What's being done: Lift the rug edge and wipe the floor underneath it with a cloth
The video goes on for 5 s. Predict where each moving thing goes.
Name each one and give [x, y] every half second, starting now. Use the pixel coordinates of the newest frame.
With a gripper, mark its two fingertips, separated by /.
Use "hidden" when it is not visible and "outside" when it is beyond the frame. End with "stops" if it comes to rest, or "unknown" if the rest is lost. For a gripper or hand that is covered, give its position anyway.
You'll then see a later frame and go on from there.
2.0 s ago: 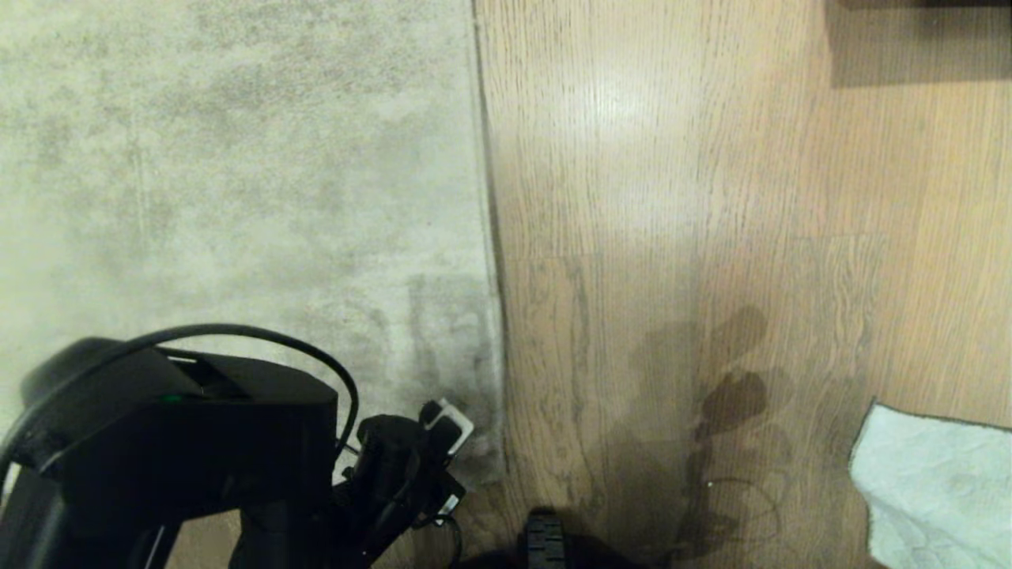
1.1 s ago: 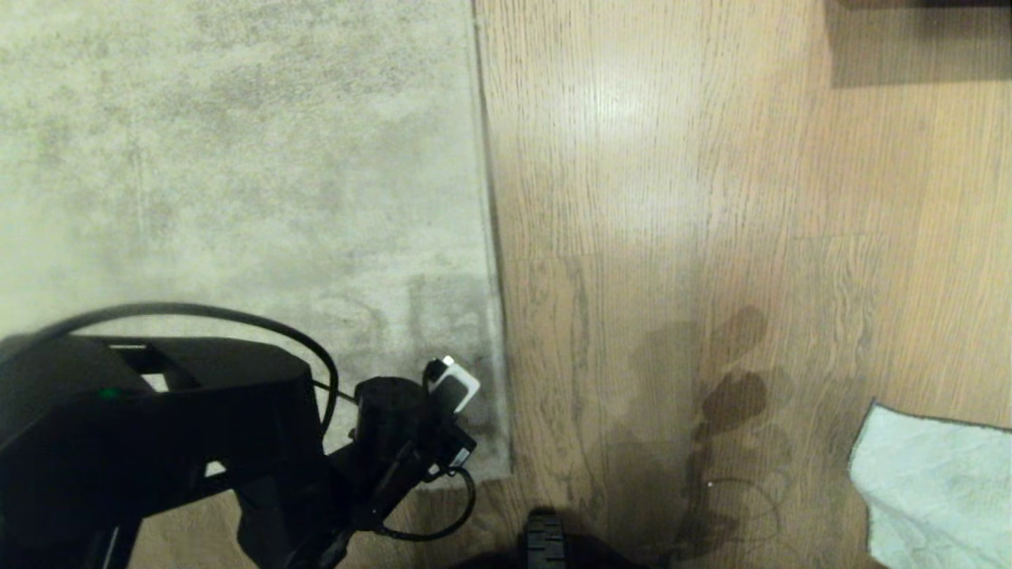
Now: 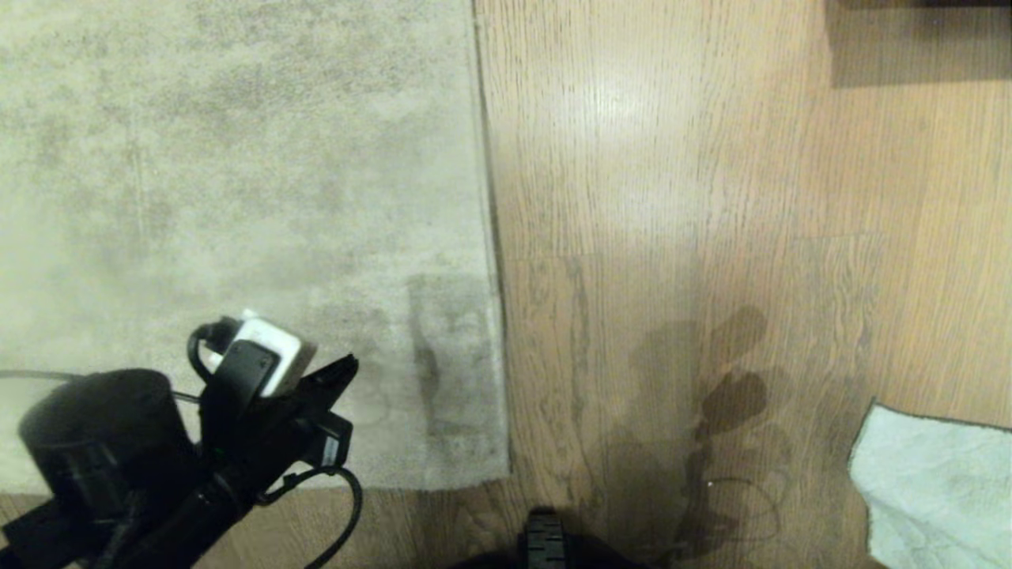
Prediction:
robot's left gripper: [361, 368]/[363, 369] [260, 389]/[263, 390] [202, 433]/[204, 434] [164, 513]/[167, 514] outside outside outside stops

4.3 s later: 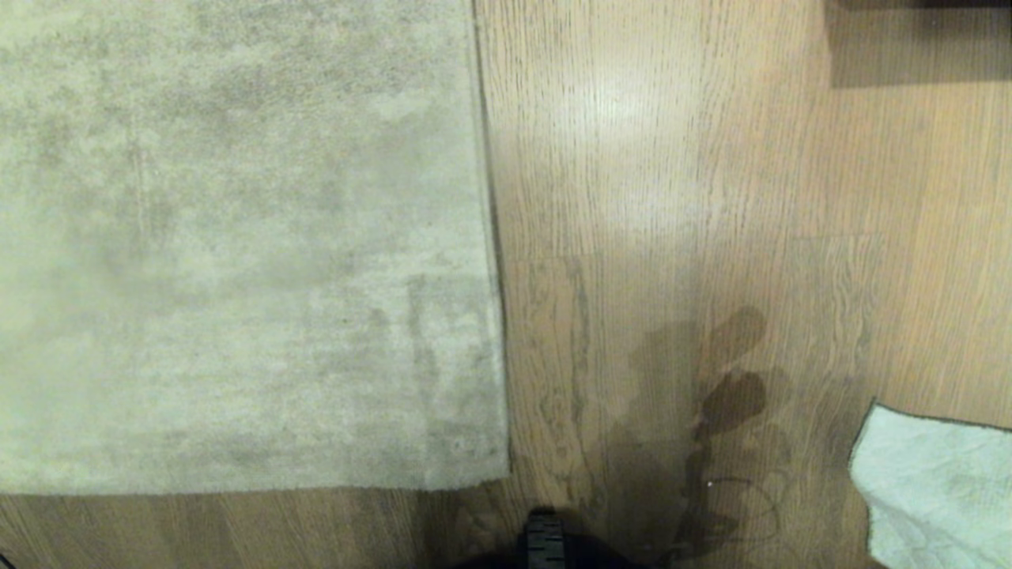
grey rug: [247, 245] [247, 245] [247, 245] [244, 245] [231, 245] [201, 246] [171, 247] stops

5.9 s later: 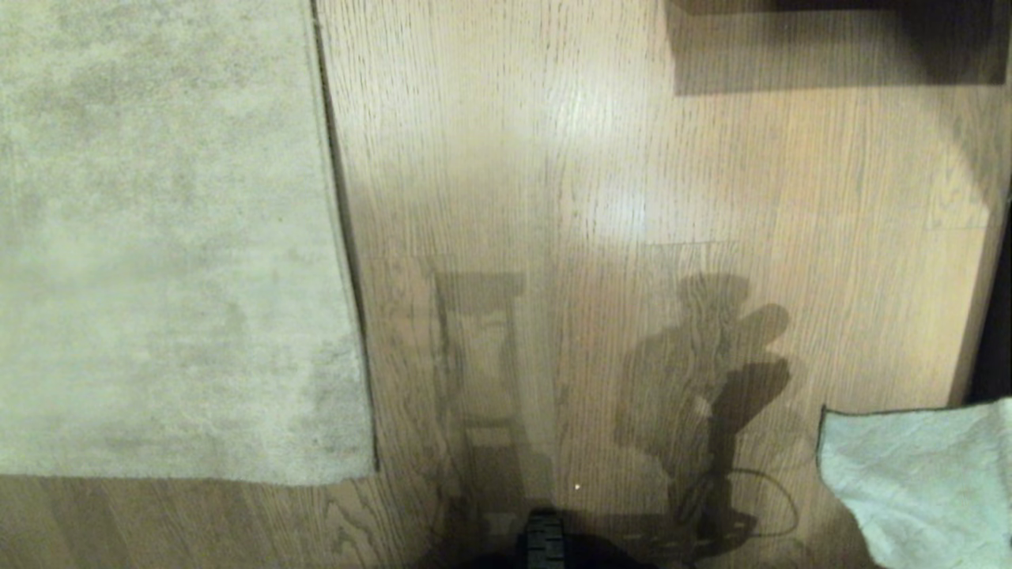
light blue cloth: [936, 487] [886, 455] [837, 418] [796, 361] [757, 330] [755, 316] [754, 302] [756, 293] stops
robot's right gripper: outside [945, 555]/[948, 554] [890, 444]/[893, 443] [844, 381]/[847, 381] [791, 345]/[794, 345] [777, 322]/[780, 322] [776, 299]/[779, 299] [801, 289]/[803, 289] [797, 291]/[818, 290] [787, 293]/[841, 289] [793, 309]/[863, 301]

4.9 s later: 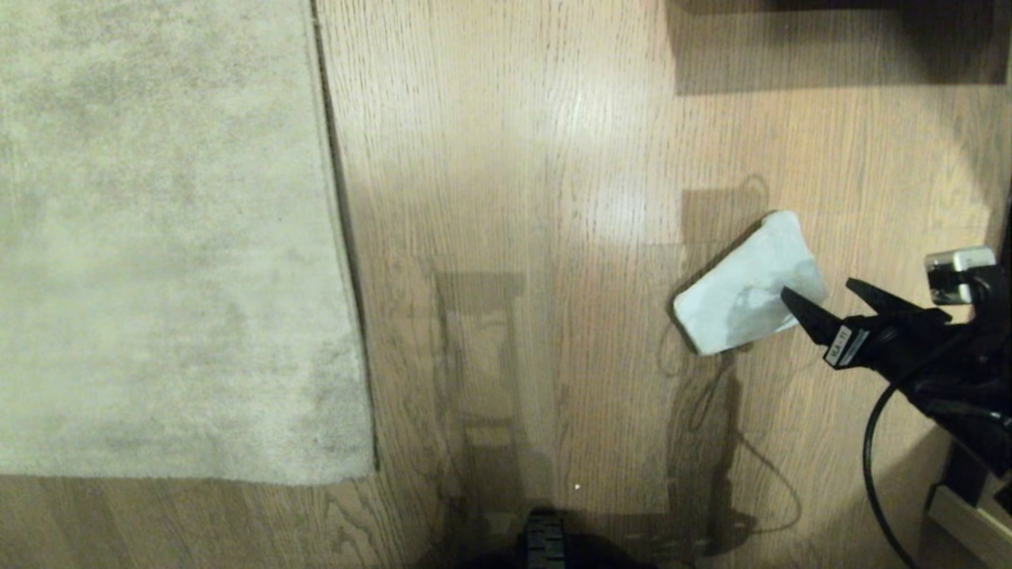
robot's right gripper: [791, 293]/[858, 288] [805, 355]/[884, 341] [815, 357]/[900, 340] [852, 343]/[892, 335] [895, 365]/[897, 365] [944, 444]/[946, 443] [1007, 542]/[1010, 541] outside stops

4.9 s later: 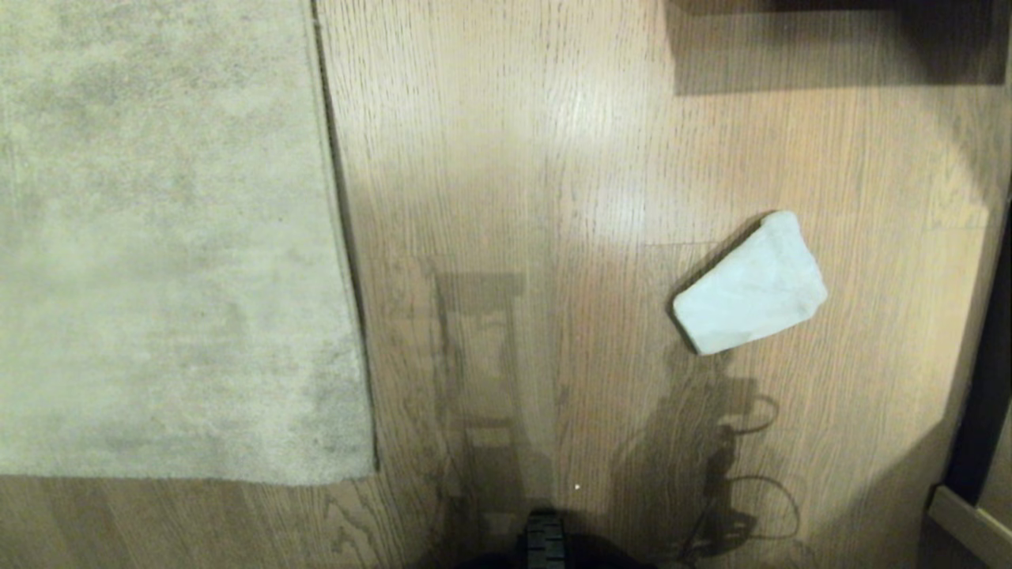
light blue cloth: [753, 288] [753, 288] [753, 288] [753, 288] [753, 288] [753, 288] [753, 288] [752, 288] [745, 295] [723, 311] [709, 329]

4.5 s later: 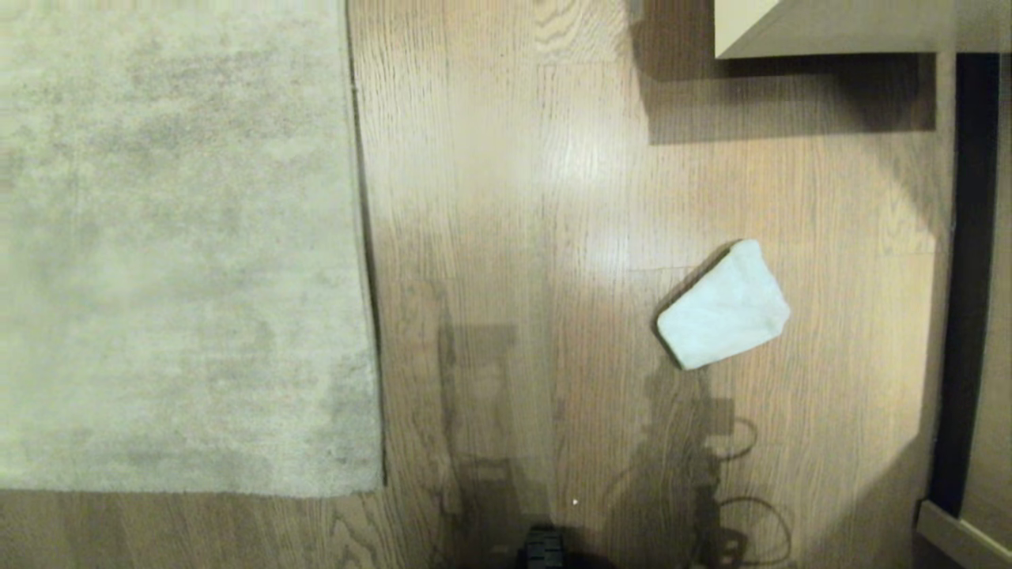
light blue cloth: [724, 310] [710, 328] [696, 346] [683, 365] [674, 385] [667, 404] [662, 424] [658, 445] [656, 469] [654, 492] [653, 506]
grey rug: [183, 251] [189, 257] [195, 262] [201, 268] [206, 276] [211, 285] [221, 295] [229, 309] [234, 328] [239, 347] [242, 359]

